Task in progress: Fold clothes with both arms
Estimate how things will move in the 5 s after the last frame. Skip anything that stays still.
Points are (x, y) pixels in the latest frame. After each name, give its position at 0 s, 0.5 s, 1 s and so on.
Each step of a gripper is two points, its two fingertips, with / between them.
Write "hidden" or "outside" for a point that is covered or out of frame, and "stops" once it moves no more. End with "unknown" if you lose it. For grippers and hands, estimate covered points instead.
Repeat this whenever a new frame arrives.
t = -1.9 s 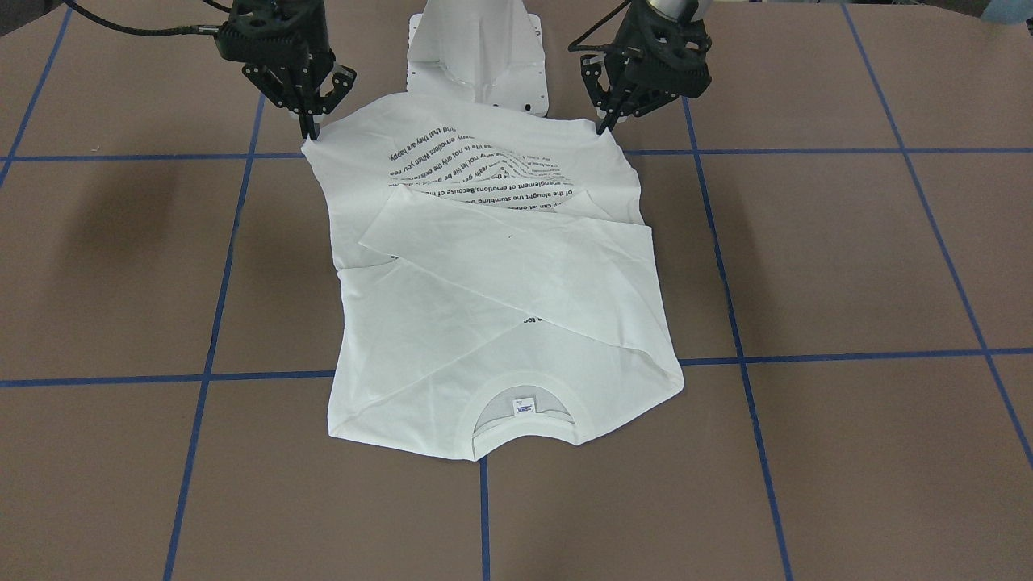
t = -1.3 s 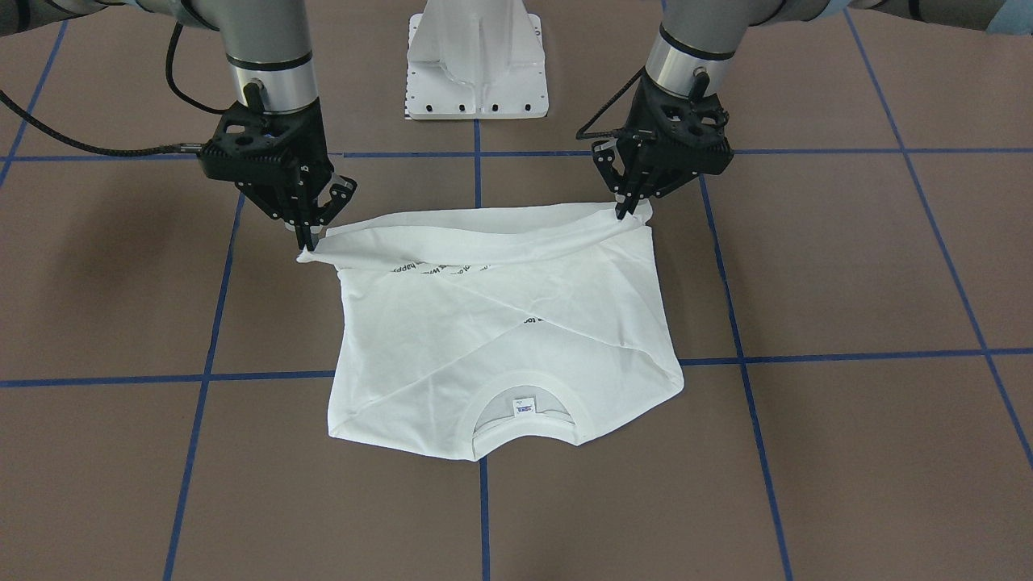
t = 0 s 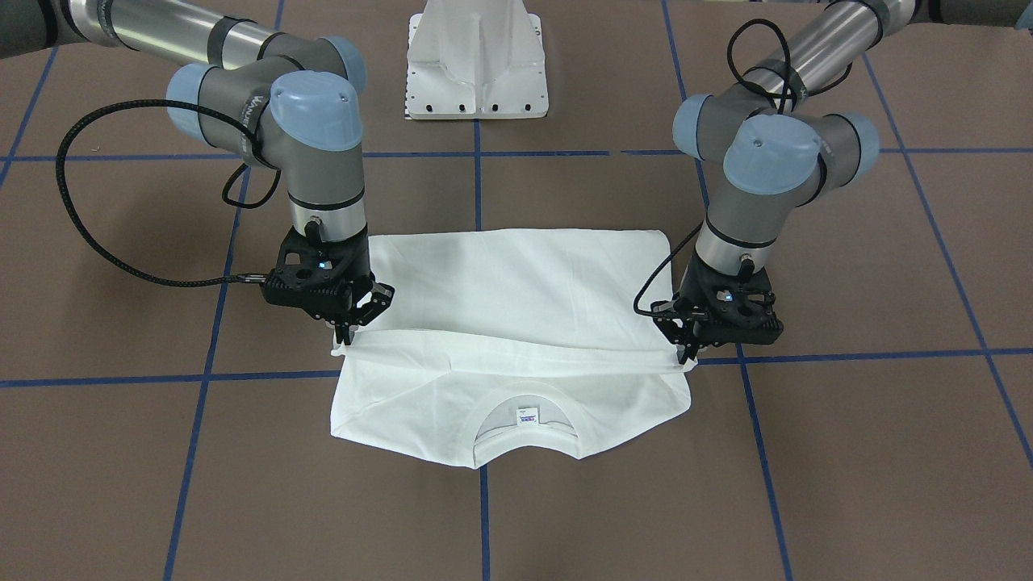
white t-shirt: (513, 342) (512, 342) (510, 342) (509, 342) (508, 342) (509, 343) (513, 345) (516, 348) (550, 374) (594, 408) (627, 432)
robot's left gripper: (685, 364)/(683, 363) (676, 361)/(675, 361) (684, 359)/(670, 356) (715, 341)/(654, 326) (706, 286)/(651, 270) (680, 254)/(630, 242) (650, 246)/(616, 238) (644, 251)/(642, 251) (731, 323)/(729, 323) (776, 436)/(774, 436) (818, 497)/(807, 494)
robot's right gripper: (343, 344)/(341, 343) (325, 348)/(323, 348) (315, 350)/(305, 349) (278, 364)/(212, 356) (222, 389)/(147, 385) (219, 391)/(144, 388) (219, 391)/(144, 388) (220, 391)/(144, 387) (221, 391)/(146, 387) (249, 386)/(176, 379) (358, 357)/(292, 347)

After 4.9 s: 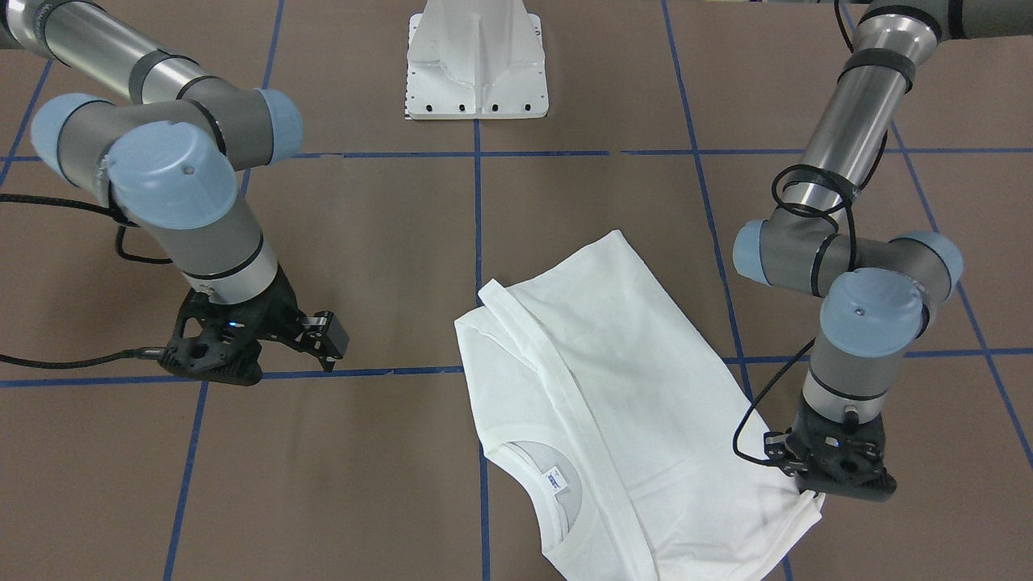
white t-shirt: (626, 432) (628, 432) (631, 432) (631, 432) (631, 432) (631, 432) (595, 413) (559, 394) (538, 378) (531, 365) (526, 355)
robot's left gripper: (807, 490)/(804, 490) (838, 492)/(778, 476) (845, 485)/(774, 466) (845, 485)/(774, 465) (845, 485)/(774, 465) (845, 485)/(774, 465) (845, 485)/(774, 465) (845, 484)/(774, 465) (846, 483)/(776, 464) (845, 482)/(774, 463) (831, 474)/(763, 452)
robot's right gripper: (329, 365)/(261, 356) (437, 352)/(378, 334) (488, 368)/(439, 343) (494, 355)/(449, 330) (492, 350)/(451, 327) (484, 347)/(461, 333) (475, 337)/(473, 336) (430, 299)/(428, 298) (410, 222)/(408, 221) (414, 215)/(397, 208) (399, 260)/(345, 241)

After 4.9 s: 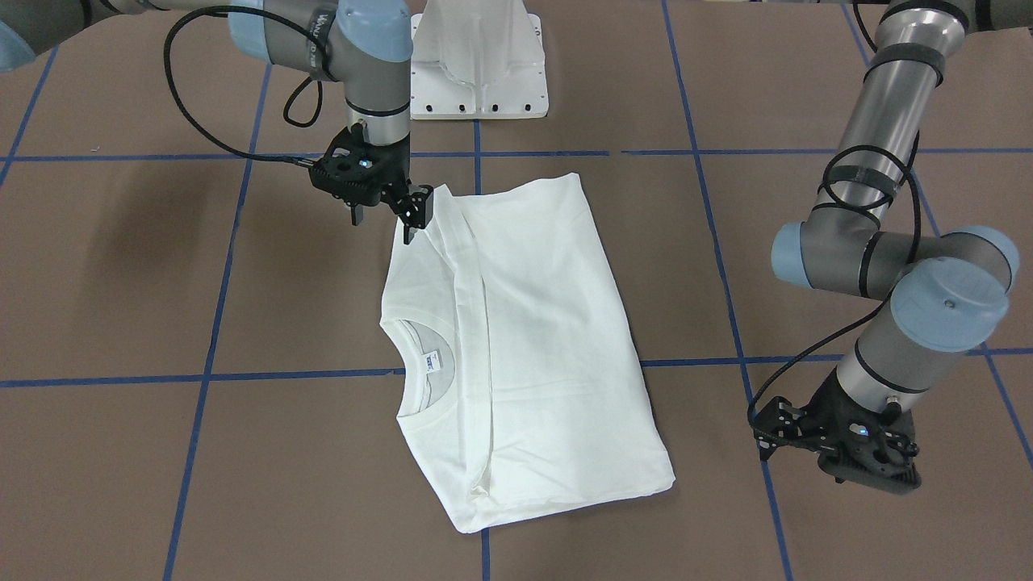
robot's left gripper: (834, 476)/(765, 455) (824, 464)/(757, 442) (820, 459)/(754, 435) (822, 455)/(756, 431) stops
robot's right gripper: (405, 243)/(358, 227) (402, 329)/(342, 308) (418, 406)/(357, 387) (463, 437)/(402, 421) (502, 425)/(441, 410) (503, 436)/(442, 423) (500, 437)/(440, 427) (491, 436)/(431, 429) (465, 442)/(405, 438) (391, 444)/(328, 446) (369, 423)/(302, 429)

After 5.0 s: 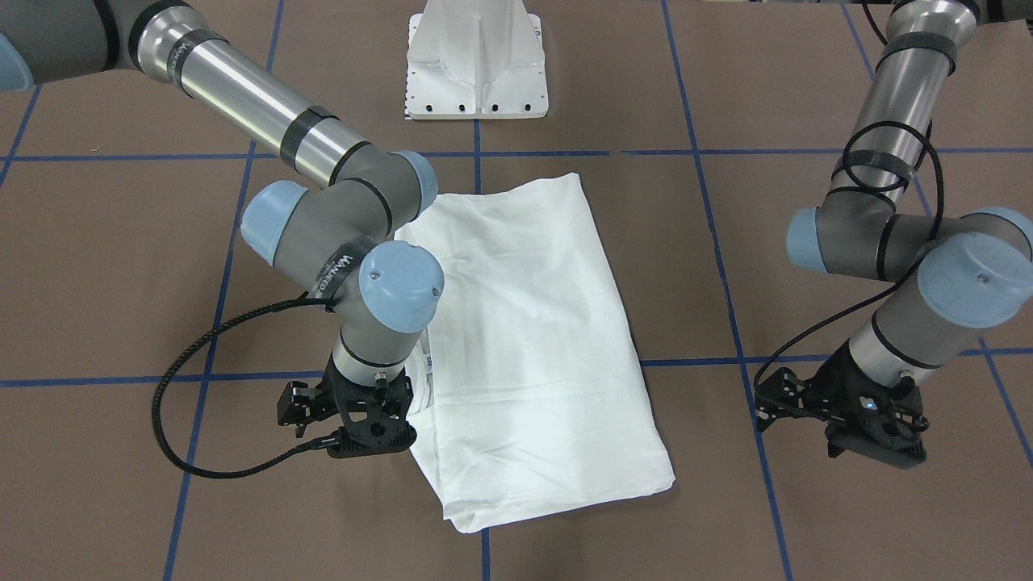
robot's left gripper: (826, 449)/(761, 425) (792, 387)/(732, 362) (702, 274)/(651, 251) (642, 209)/(596, 194) (595, 188)/(551, 183) (581, 188)/(550, 186) (581, 192)/(554, 190) (566, 190)/(565, 190) (560, 184)/(559, 184) (553, 173)/(552, 173) (550, 169)/(549, 168)
robot's right gripper: (369, 423)/(302, 429) (347, 368)/(277, 374) (307, 286)/(241, 287) (291, 246)/(235, 247) (291, 243)/(235, 244) (291, 243)/(236, 243) (291, 243)/(236, 243) (297, 239)/(243, 239) (345, 220)/(297, 206) (407, 207)/(369, 184) (412, 208)/(379, 185)

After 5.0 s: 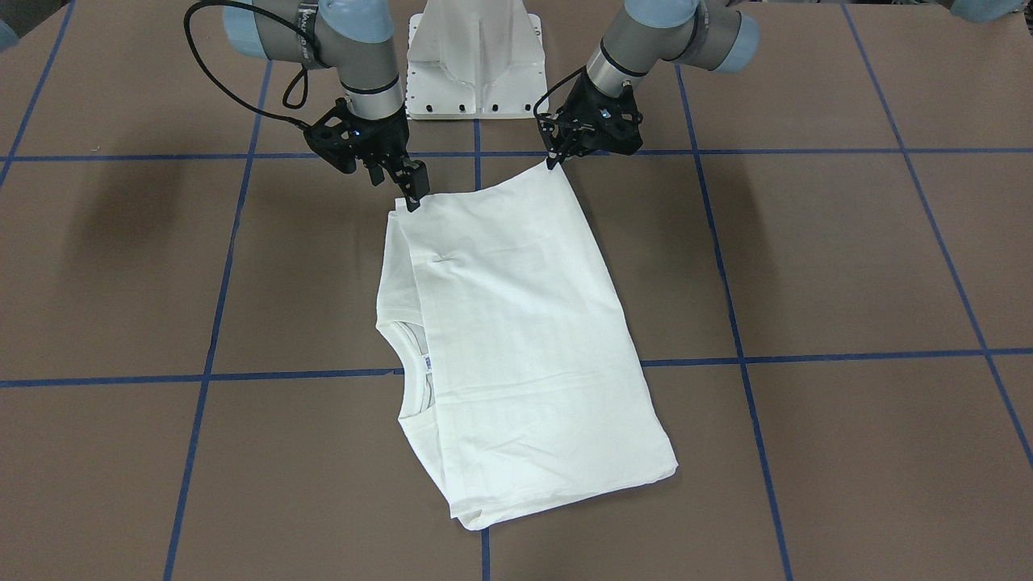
white t-shirt: (521, 352) (521, 351) (521, 350) (521, 350) (519, 347) (517, 344) (515, 341) (505, 315) (494, 285) (490, 273) (495, 291)
robot's left gripper: (550, 169)/(549, 168) (551, 166)/(550, 166) (551, 164)/(550, 164) (551, 164)/(550, 164) (552, 163)/(551, 163) (552, 163)/(551, 163) (552, 163)/(551, 163) (549, 157)/(549, 157) (551, 101)/(550, 101) (553, 107)/(552, 106) (575, 213)/(574, 213)
robot's right gripper: (412, 209)/(379, 185) (409, 216)/(378, 193) (406, 221)/(375, 198) (406, 225)/(377, 202) (413, 227)/(385, 205) (412, 226)/(387, 207) (404, 217)/(400, 214) (403, 198)/(399, 196) (396, 128)/(393, 126) (384, 121)/(380, 119) (391, 214)/(387, 212)

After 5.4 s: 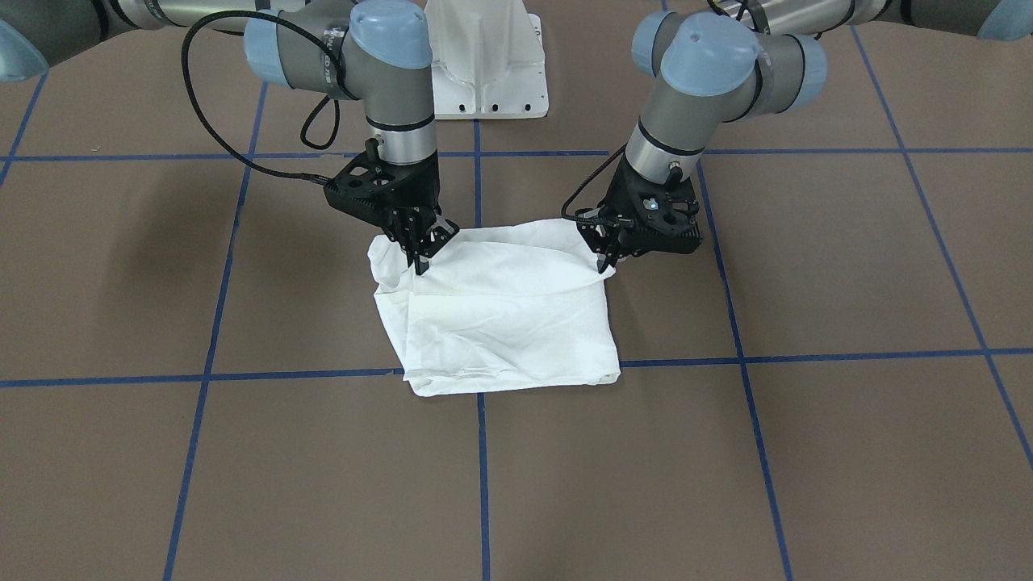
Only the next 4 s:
white t-shirt: (500, 307) (500, 327) (499, 348) (499, 358) stops
robot's left gripper: (604, 273)/(603, 273) (613, 312)/(611, 311) (615, 368)/(614, 368) (628, 380)/(598, 377) (646, 356)/(587, 346) (635, 365)/(578, 357) (654, 423)/(593, 420) (669, 449)/(603, 444) (714, 442)/(646, 426)
robot's right gripper: (420, 273)/(416, 271) (413, 308)/(409, 306) (408, 342)/(402, 340) (424, 359)/(383, 343) (424, 350)/(368, 330) (422, 346)/(365, 326) (424, 343)/(368, 324) (432, 338)/(375, 320) (376, 348)/(312, 334)

